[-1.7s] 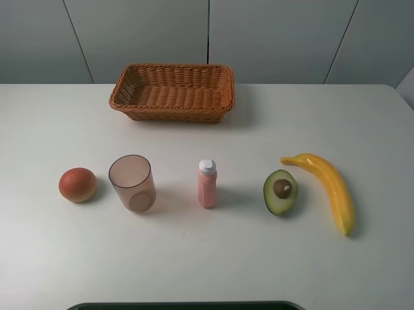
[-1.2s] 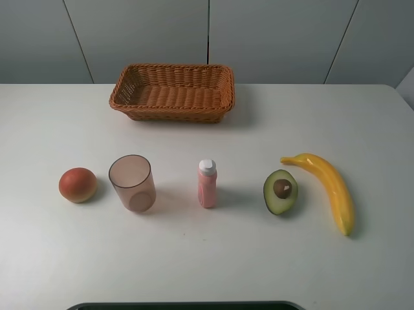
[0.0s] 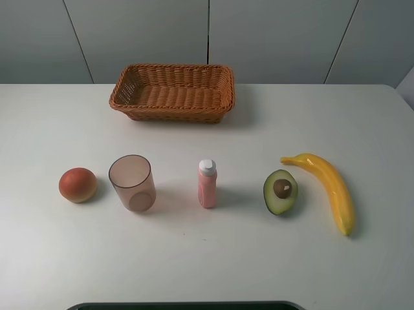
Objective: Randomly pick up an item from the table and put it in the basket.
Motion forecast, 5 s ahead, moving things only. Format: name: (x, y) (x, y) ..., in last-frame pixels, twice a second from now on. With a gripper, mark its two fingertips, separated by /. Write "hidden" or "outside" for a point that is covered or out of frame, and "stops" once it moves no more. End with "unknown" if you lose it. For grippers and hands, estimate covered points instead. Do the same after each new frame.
yellow banana: (329, 182) (329, 182) (329, 182) (329, 182) (329, 182) (330, 184) (333, 168) (333, 87) (271, 2) (189, 34) (182, 79)
black robot gripper: outside outside (331, 155)/(375, 143) (318, 187)/(358, 175) (315, 193)/(355, 182) (319, 194)/(350, 184) (329, 175)/(348, 167) (337, 117)/(356, 108) outside (192, 60)/(202, 49) (184, 98)/(195, 89)

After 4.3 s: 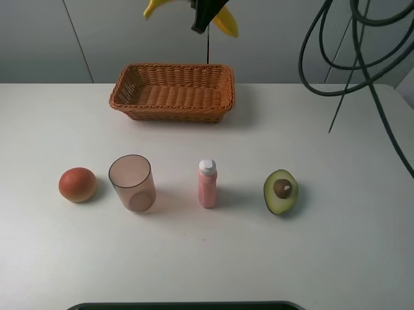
yellow banana: (194, 4) (183, 73) (179, 84) (178, 88) stops
black robot gripper: (197, 32)/(207, 22) (184, 96)/(195, 84) (183, 99)/(195, 91) (185, 76)/(199, 74) (188, 45)/(203, 46) outside outside outside outside outside outside

